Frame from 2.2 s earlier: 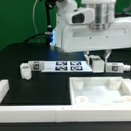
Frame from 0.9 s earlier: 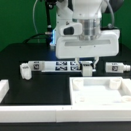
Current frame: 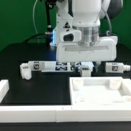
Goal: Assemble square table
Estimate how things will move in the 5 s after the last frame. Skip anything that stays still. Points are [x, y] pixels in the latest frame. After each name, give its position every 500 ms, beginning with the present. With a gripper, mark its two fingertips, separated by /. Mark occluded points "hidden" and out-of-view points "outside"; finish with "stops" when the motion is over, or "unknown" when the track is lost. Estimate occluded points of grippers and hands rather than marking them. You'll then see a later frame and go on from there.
white table leg: [85, 71] [85, 71] [85, 71] [85, 71] [85, 71] [85, 71] [85, 71] hidden hidden [94, 57] [100, 57]
gripper: [79, 73]/[91, 73] [75, 70]/[94, 69] [78, 67]/[97, 67] [75, 67]/[94, 66] [75, 68]/[93, 66] [75, 70]/[94, 68] [75, 71]/[94, 70] [76, 73]/[95, 73] [81, 73]/[89, 73] [87, 60]/[96, 60] [89, 59]/[98, 58]

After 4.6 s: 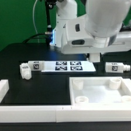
white table leg: [94, 57] [101, 56] [107, 58] [114, 62] [117, 64] [129, 70] [130, 74] [129, 80] [129, 83] [129, 86] [129, 86]
gripper: [89, 57]/[98, 57] [94, 59]/[103, 59] [102, 57]/[112, 56] [110, 59]/[121, 58] [108, 60]/[119, 60] [127, 63]/outside [127, 69]/outside [125, 75]/outside [123, 81]/outside [124, 82]/outside [116, 76]/outside

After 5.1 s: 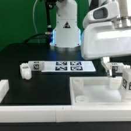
gripper: [115, 76]/outside [121, 81]/outside [127, 82]/outside [122, 83]/outside [126, 81]/outside [124, 81]/[129, 84] [118, 80]/outside [114, 82]/outside [114, 83]/outside [121, 82]/outside [121, 81]/[129, 84]

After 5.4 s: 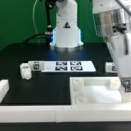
gripper: [123, 80]/[126, 85] [122, 78]/outside [117, 78]/outside [114, 81]/outside [122, 81]/outside [124, 80]/[129, 85] [123, 78]/outside [121, 76]/outside [116, 82]/outside [123, 83]/outside [123, 83]/outside

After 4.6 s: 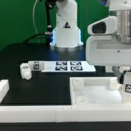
gripper: [124, 83]/outside [124, 83]/outside [129, 82]/outside [120, 83]/outside [117, 84]/outside [121, 85]/outside [125, 84]/outside [125, 82]/outside [130, 82]/outside outside outside

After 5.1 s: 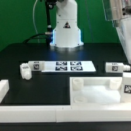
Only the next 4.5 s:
gripper: outside [130, 61]/outside [130, 59]/outside [112, 57]/[130, 61] [103, 59]/[125, 60] [110, 57]/[128, 61] [111, 52]/[121, 57] [112, 53]/[121, 57] [115, 56]/[121, 62] [114, 56]/[118, 63]

